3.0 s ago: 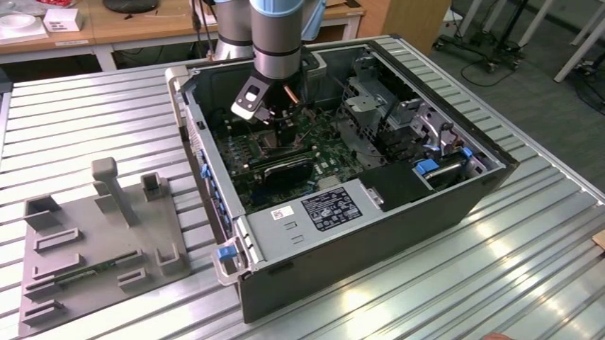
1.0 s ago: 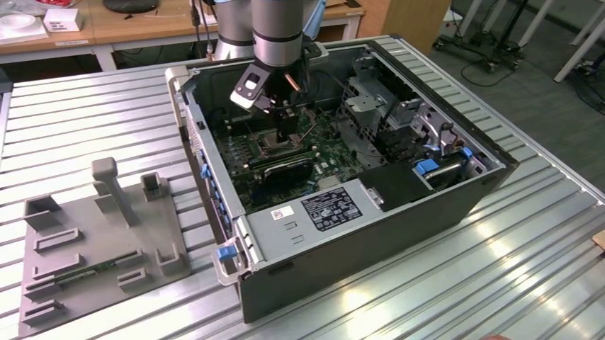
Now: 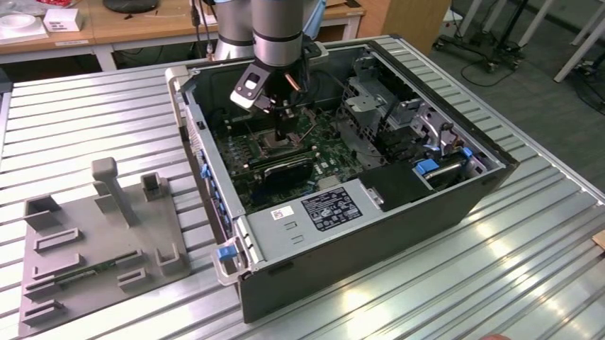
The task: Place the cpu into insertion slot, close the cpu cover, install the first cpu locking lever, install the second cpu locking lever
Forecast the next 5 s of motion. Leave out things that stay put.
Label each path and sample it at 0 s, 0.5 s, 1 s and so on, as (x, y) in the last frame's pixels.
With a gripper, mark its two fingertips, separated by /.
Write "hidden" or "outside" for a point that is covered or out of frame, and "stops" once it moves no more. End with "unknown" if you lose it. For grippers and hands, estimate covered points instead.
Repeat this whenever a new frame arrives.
gripper: (284, 145)/(275, 128) (282, 142)/(276, 132) (280, 140)/(278, 135) stops

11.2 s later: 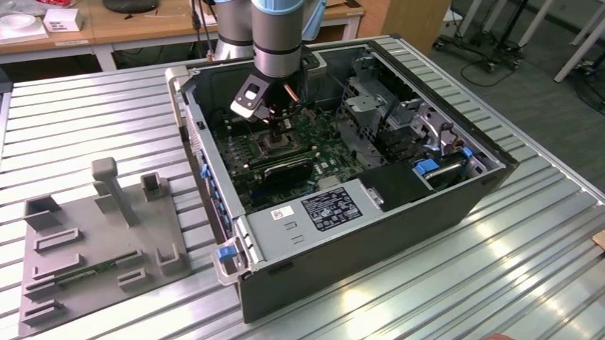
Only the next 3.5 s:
gripper: (278, 144)/(278, 144) (278, 145)/(278, 144) (278, 144)/(278, 144) (278, 143)/(278, 143) (278, 140)/(278, 140) (278, 137)/(278, 137) (278, 134)/(278, 134) (278, 132)/(278, 132)

